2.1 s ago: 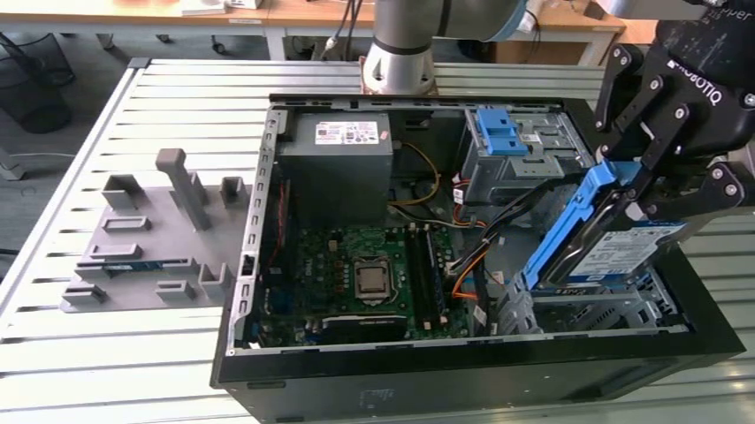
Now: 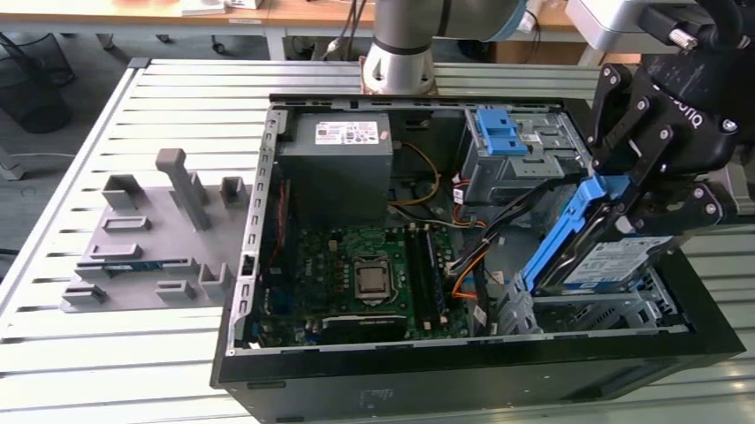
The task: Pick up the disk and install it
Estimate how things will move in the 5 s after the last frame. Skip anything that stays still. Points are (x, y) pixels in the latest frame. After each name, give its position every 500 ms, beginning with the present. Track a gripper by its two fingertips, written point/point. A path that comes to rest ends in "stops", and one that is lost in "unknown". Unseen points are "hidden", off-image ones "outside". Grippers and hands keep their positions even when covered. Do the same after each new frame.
hard disk in blue caddy: (603, 243) (602, 243) (600, 244) (600, 245) (595, 251) (584, 267) (573, 283) (561, 299) stops
gripper: (587, 208)/(601, 236) (586, 209)/(600, 238) (585, 210)/(599, 239) (584, 212)/(598, 240) (583, 213)/(597, 241) (581, 210)/(598, 246) (577, 215)/(593, 251) (578, 220)/(591, 248) (583, 232)/(585, 235) stops

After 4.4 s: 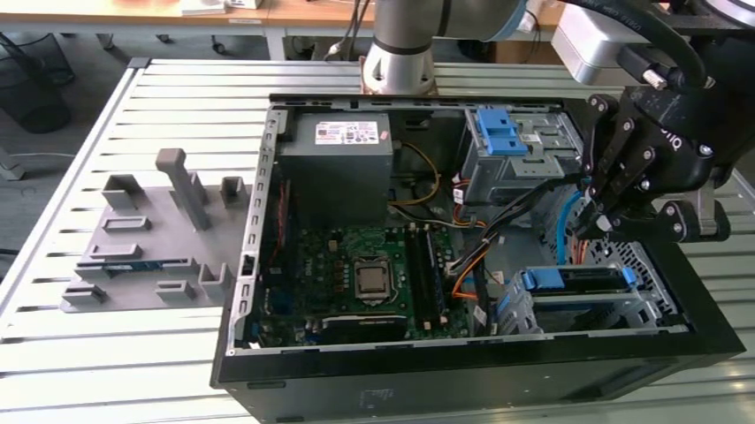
gripper: (584, 233)/(584, 234) (583, 235)/(583, 235) (583, 235)/(583, 235) (585, 235)/(586, 235) (595, 234)/(595, 235) (600, 231)/(600, 232) (608, 230)/(608, 231) (618, 230)/(619, 231) (623, 230)/(624, 231) stops

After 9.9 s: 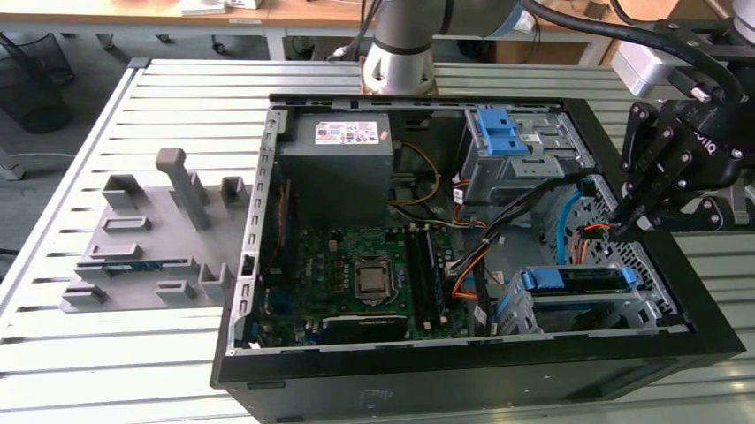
gripper: (619, 222)/(625, 235) (616, 222)/(622, 234) (613, 222)/(619, 234) (612, 222)/(618, 235) (611, 224)/(617, 236) (610, 226)/(616, 238) (609, 227)/(615, 239) (610, 231)/(613, 236) stops

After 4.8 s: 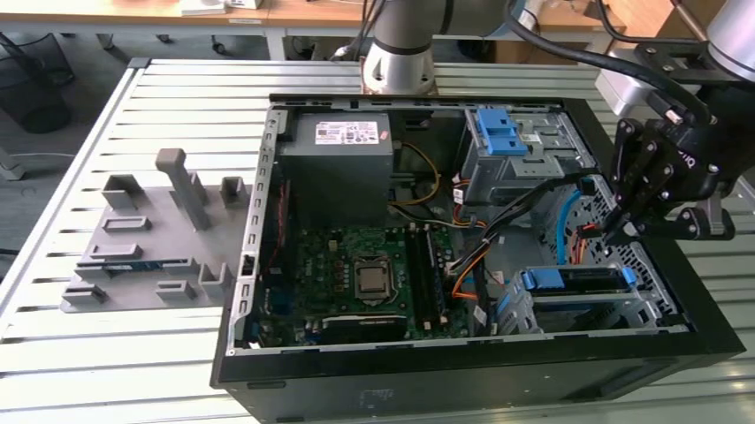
gripper: (610, 233)/(612, 239) (609, 236)/(612, 242) (609, 238)/(611, 244) (609, 241)/(611, 247) (608, 243)/(611, 249) (605, 244)/(608, 250) (603, 245)/(605, 251) (601, 247)/(604, 253) stops

